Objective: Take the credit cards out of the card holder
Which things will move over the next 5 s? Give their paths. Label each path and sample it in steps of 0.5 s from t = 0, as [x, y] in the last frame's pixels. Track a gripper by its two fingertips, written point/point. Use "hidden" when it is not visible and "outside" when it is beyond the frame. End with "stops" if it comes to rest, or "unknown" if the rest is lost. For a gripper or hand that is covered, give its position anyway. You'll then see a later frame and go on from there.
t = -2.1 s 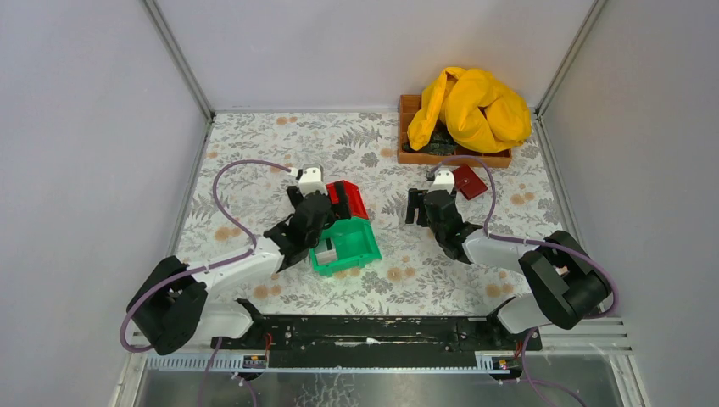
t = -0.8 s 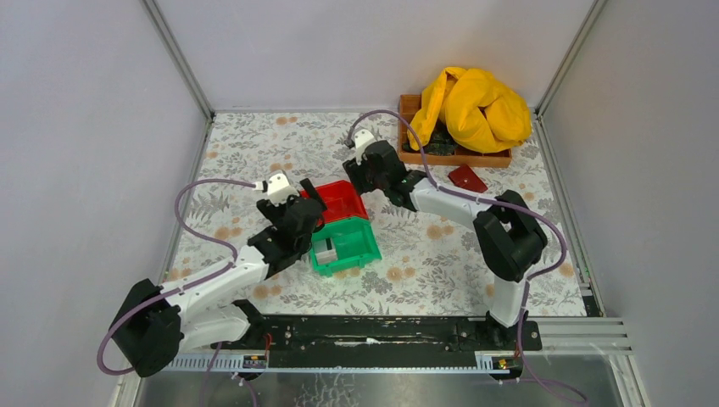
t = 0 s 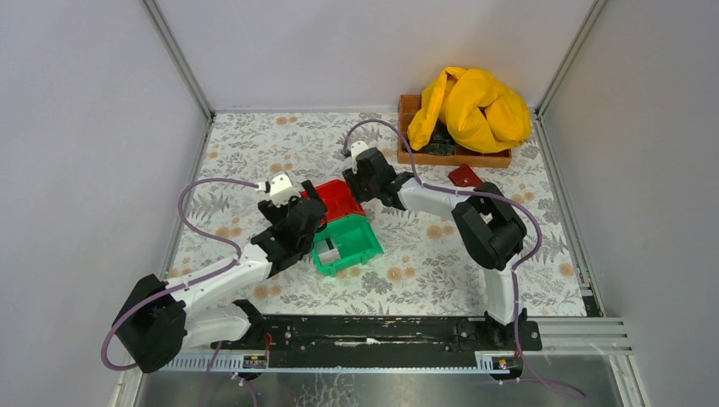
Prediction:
red plastic bin: [337, 201] [334, 200] [334, 200] [334, 200] [337, 200] [347, 194] [356, 188] [360, 189] stops
green plastic bin: [345, 244] [346, 242] [346, 242] [346, 242] [346, 241] [349, 234] [351, 227] stops
grey stack of cards: [328, 252] [330, 251] [330, 251] [330, 251] [329, 249] [331, 238] [334, 228] stops
robot's left gripper: [284, 205]/[313, 192] [285, 206]/[314, 193] [286, 207]/[315, 194] [286, 207]/[315, 194] [287, 206]/[316, 194] [288, 206]/[317, 194] [290, 207]/[319, 195] [293, 208]/[322, 197] [304, 212]/[328, 201] [315, 242]/[321, 239] [311, 250]/[323, 244]
robot's right gripper: [350, 191]/[361, 183] [345, 192]/[356, 184] [341, 188]/[352, 179] [337, 190]/[349, 181] [343, 188]/[356, 180] [361, 182]/[374, 176] [383, 180]/[397, 177] [390, 185]/[405, 183] [399, 180]/[400, 180] [398, 177]/[398, 177] [370, 167]/[379, 160]

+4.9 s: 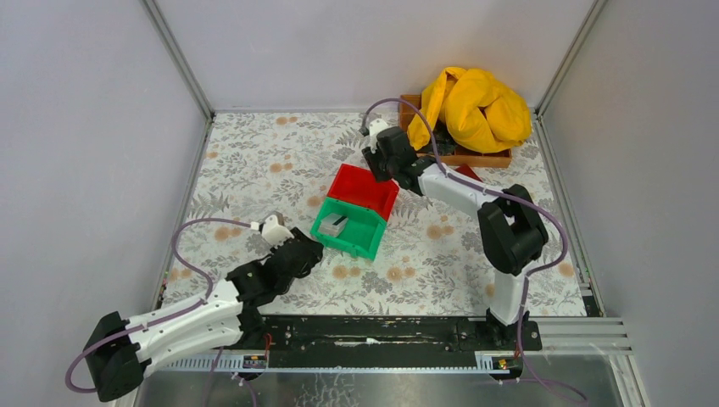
red plastic bin: [364, 191] [364, 191] [364, 191] [366, 192] [372, 190] [378, 190] [384, 192] stops
green plastic bin: [349, 228] [349, 228] [348, 229] [344, 227] [341, 218] [342, 210] [345, 206] stops
grey stack of cards: [333, 225] [333, 225] [333, 225] [330, 220] [330, 209] [334, 200] [339, 195] stops
robot's left gripper: [313, 250]/[322, 245] [304, 254]/[321, 245] [300, 255]/[317, 245] [300, 254]/[317, 245] [300, 255]/[317, 245] [299, 257]/[315, 248] [298, 259]/[314, 249] [297, 260]/[313, 250] [293, 262]/[317, 250] [337, 236]/[342, 236] [363, 238]/[363, 238]
robot's right gripper: [372, 167]/[381, 161] [359, 171]/[368, 161] [360, 170]/[365, 165] [367, 171]/[370, 167] [378, 169]/[381, 166] [388, 168]/[391, 166] [396, 170]/[400, 168] [402, 174]/[405, 173] [399, 166]/[413, 161] [439, 174]/[439, 174] [437, 178]/[437, 178]

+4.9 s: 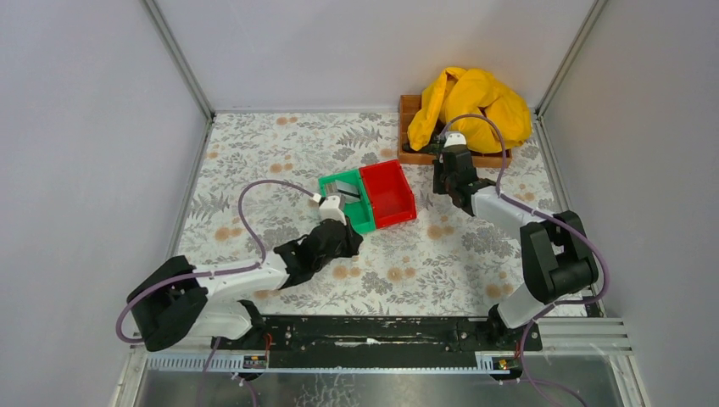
red plastic bin: [388, 193] [388, 193] [388, 192] [384, 186] [380, 182] stops
robot's left gripper: [362, 238]/[362, 238] [382, 233]/[382, 233] [393, 228]/[393, 228] [384, 219]/[384, 219] [379, 207]/[379, 207] [373, 199]/[387, 199] [364, 180]/[390, 181] [353, 195]/[379, 196] [346, 195]/[372, 195] stops
robot's right gripper: [438, 176]/[438, 176] [435, 181]/[435, 181] [436, 181]/[436, 181] [436, 179]/[436, 179] [440, 178]/[440, 178] [442, 171]/[468, 172] [458, 170]/[469, 170] [456, 189]/[462, 188] [459, 183]/[459, 183] [474, 171]/[474, 171] [472, 171]/[473, 172]

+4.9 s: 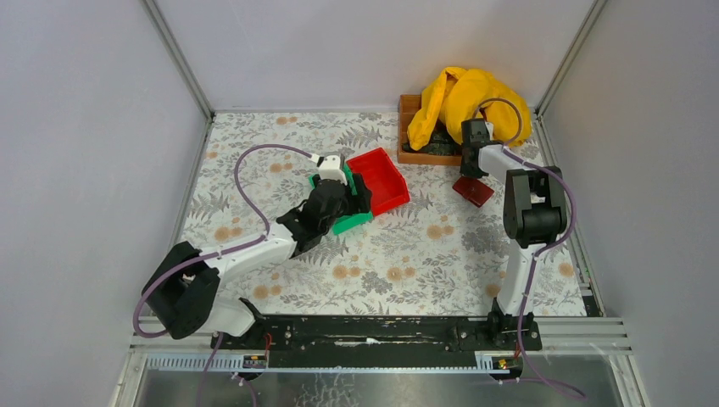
red card holder: [473, 191] [472, 207] [460, 220] [451, 231] [449, 234] [448, 237] [446, 239] [444, 241] [436, 244] stops
robot's left gripper: [345, 192]/[371, 192] [351, 198]/[377, 198] [356, 200]/[382, 202] [356, 197]/[384, 200] [356, 204]/[385, 209] [360, 207]/[389, 213] [379, 222]/[392, 226] [382, 220]/[400, 226] [384, 222]/[405, 230] [395, 228]/[400, 229] [402, 236]/[402, 236]
robot's right gripper: [473, 171]/[473, 171] [459, 194]/[464, 194] [438, 223]/[444, 222] [435, 198]/[457, 198] [454, 207]/[459, 208] [431, 222]/[435, 222] [439, 209]/[448, 210] [456, 217]/[463, 219] [438, 236]/[450, 239] [440, 234]/[452, 237] [442, 232]/[448, 233]

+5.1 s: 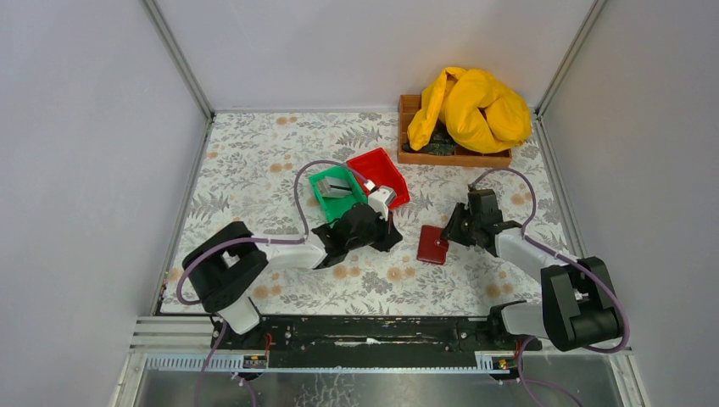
robot's right gripper: [442, 231]/[448, 233] [439, 225]/[449, 227] [427, 227]/[442, 227] [432, 233]/[447, 232] [431, 236]/[445, 236] [437, 235]/[440, 235] [438, 234]/[438, 234] [434, 221]/[434, 221] [430, 215]/[430, 215] [441, 218]/[441, 218] [467, 229]/[468, 230]

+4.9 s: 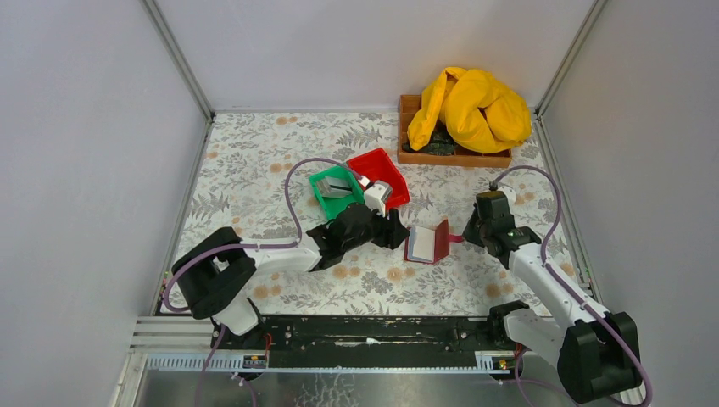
robot's left gripper: [395, 225]/[410, 232] [395, 226]/[410, 233] [395, 229]/[409, 236] [395, 230]/[409, 237] [395, 230]/[410, 237] [395, 230]/[410, 237] [392, 230]/[414, 239] [407, 242]/[407, 242] [405, 233]/[405, 233] [378, 216]/[378, 216] [377, 218]/[377, 218]
robot's right gripper: [467, 229]/[467, 229] [474, 228]/[481, 231] [475, 220]/[491, 227] [467, 211]/[467, 211] [437, 226]/[437, 226] [439, 239]/[439, 239] [428, 236]/[428, 236] [431, 237]/[431, 237] [423, 225]/[436, 226] [402, 236]/[424, 231] [403, 242]/[422, 237]

